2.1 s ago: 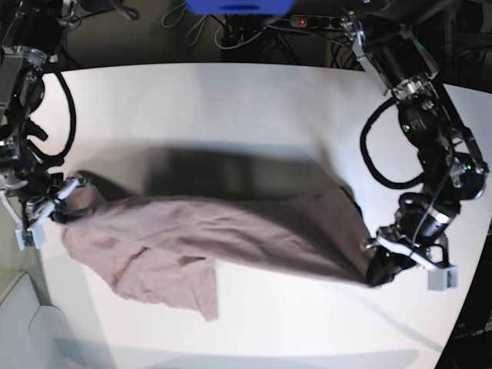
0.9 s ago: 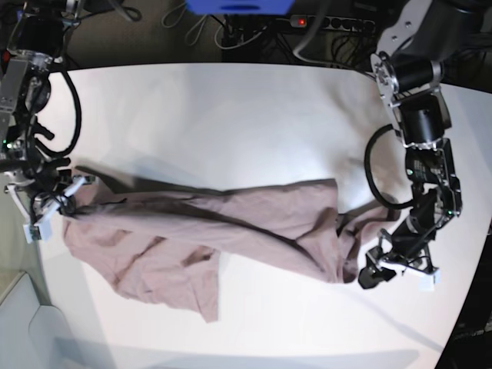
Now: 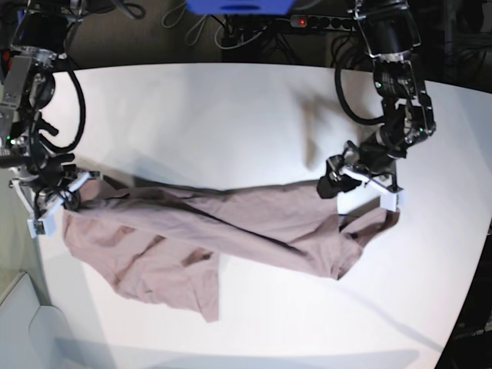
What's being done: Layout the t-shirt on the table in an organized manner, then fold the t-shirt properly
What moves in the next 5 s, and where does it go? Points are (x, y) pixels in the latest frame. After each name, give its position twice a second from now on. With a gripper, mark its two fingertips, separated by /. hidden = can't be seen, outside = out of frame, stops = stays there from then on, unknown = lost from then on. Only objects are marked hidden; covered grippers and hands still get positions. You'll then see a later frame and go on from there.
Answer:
mauve t-shirt: (211, 232) (211, 232) (218, 216) (225, 200) (233, 184) (231, 179) (233, 172) (234, 166) stops
robot's left gripper: (344, 188)/(323, 195) (340, 194)/(323, 200) (327, 186)/(326, 187) (347, 162)/(346, 163) (338, 84)/(337, 84) (424, 109)/(424, 110) (410, 77)/(410, 77) (363, 34)/(362, 34) (312, 12)/(311, 12) outside (319, 1)/outside
robot's right gripper: (78, 206)/(77, 206) (78, 205)/(77, 205) (78, 205)/(77, 205) (78, 205)/(76, 205) (105, 159)/(103, 160) (145, 125)/(143, 126) (138, 104)/(130, 109) (105, 117)/(86, 129) (116, 130)/(98, 141) (116, 136)/(97, 147) (117, 136)/(98, 147)

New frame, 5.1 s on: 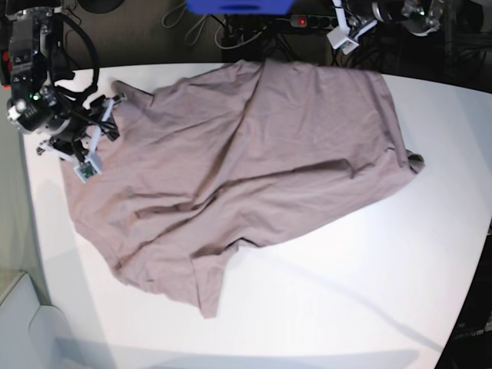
robot's left gripper: (320, 1)/outside (316, 77)/(291, 62) (452, 102)/(435, 110) (436, 140)/(426, 155) (436, 160)/(424, 177) (419, 166)/(414, 177) (434, 189)/(433, 191) (451, 216)/(451, 217) (439, 173)/(430, 186) (419, 171)/(419, 172) (437, 204)/(437, 205)

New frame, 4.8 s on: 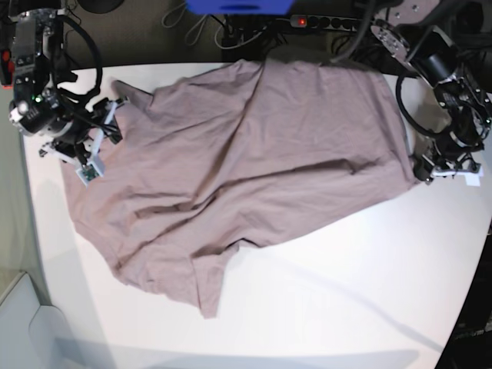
mauve t-shirt: (234, 165) (240, 166) (242, 165) (241, 165) (241, 165) (240, 164) (234, 162) (224, 159) (224, 159) (225, 159) (235, 162)
robot's left gripper: (421, 179)/(421, 180) (423, 225)/(422, 226) (438, 219)/(436, 221) (433, 234)/(427, 237) (360, 155)/(354, 158) (351, 140)/(346, 143) (298, 107)/(292, 108) (297, 114)/(290, 113) (369, 125)/(364, 127) (380, 129)/(380, 129) (408, 181)/(408, 181)
robot's right gripper: (121, 139)/(102, 149) (121, 139)/(101, 150) (121, 139)/(102, 150) (121, 139)/(102, 150) (123, 149)/(103, 159) (150, 167)/(131, 179) (196, 171)/(179, 184) (197, 175)/(179, 187) (185, 176)/(168, 188) (185, 176)/(168, 188) (180, 173)/(162, 186)

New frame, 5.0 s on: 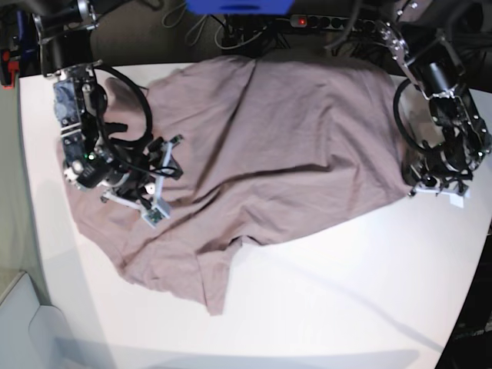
mauve t-shirt: (235, 162) (243, 164) (243, 164) (244, 164) (249, 166) (269, 174) (270, 175) (270, 175) (303, 171) (315, 167) (315, 167)
robot's left gripper: (408, 181)/(408, 181) (433, 208)/(433, 208) (419, 205)/(419, 205) (362, 135)/(362, 135) (375, 159)/(375, 159) (411, 200)/(411, 200) (394, 187)/(394, 187) (375, 131)/(375, 131) (426, 131)/(426, 131) (449, 126)/(449, 126) (443, 132)/(443, 132)
robot's right gripper: (180, 173)/(162, 186) (148, 184)/(130, 195) (142, 195)/(124, 206) (140, 204)/(121, 214) (143, 204)/(124, 214) (140, 195)/(122, 204) (135, 237)/(128, 239) (191, 267)/(190, 267) (154, 242)/(154, 242) (171, 239)/(171, 240) (220, 270)/(219, 271)

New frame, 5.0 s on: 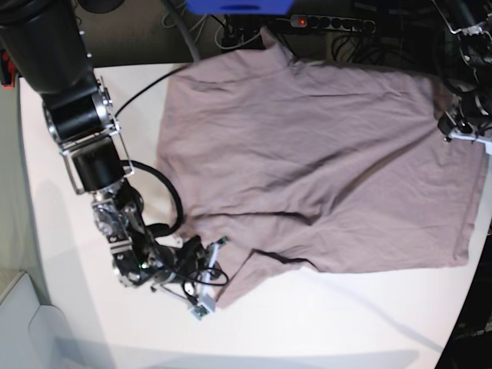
mauve t-shirt: (315, 167) (315, 167) (317, 167) (327, 165) (346, 161) (347, 161) (347, 161) (353, 160) (359, 158) (358, 158) (331, 158)
robot's left gripper: (443, 132)/(443, 132) (443, 144)/(442, 144) (382, 147)/(382, 147) (413, 136)/(413, 136) (442, 149)/(442, 150) (307, 152)/(307, 152) (306, 126)/(306, 126) (328, 101)/(327, 101) (339, 89)/(339, 89) (318, 94)/(318, 94) (361, 114)/(360, 114)
robot's right gripper: (220, 270)/(219, 271) (213, 245)/(212, 246) (216, 233)/(215, 234) (209, 254)/(208, 255) (193, 238)/(193, 238) (187, 242)/(186, 242) (192, 249)/(191, 249) (216, 245)/(215, 246) (250, 215)/(249, 215) (234, 211)/(233, 211) (184, 230)/(183, 230)

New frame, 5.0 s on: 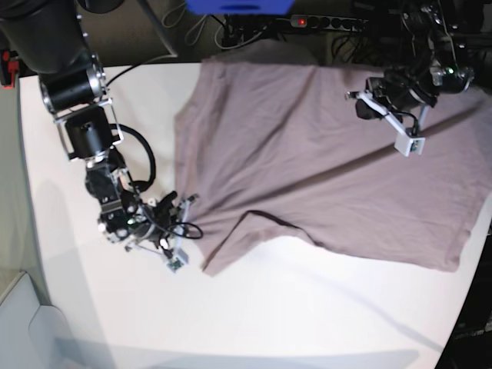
mauve t-shirt: (331, 158) (305, 157) (300, 157) (300, 157) (300, 157) (300, 157) (303, 157) (307, 158) stops
robot's left gripper: (361, 114)/(360, 114) (363, 119)/(363, 119) (366, 115)/(365, 115) (369, 114)/(368, 114) (375, 117)/(375, 117) stops
robot's right gripper: (184, 230)/(183, 230) (169, 265)/(168, 266) (216, 227)/(210, 233) (223, 209)/(212, 226) (221, 212)/(211, 227) (217, 218)/(215, 221) (222, 258)/(221, 260) (265, 253)/(264, 254) (277, 252)/(275, 257) (280, 253)/(278, 260) (255, 245)/(241, 273)

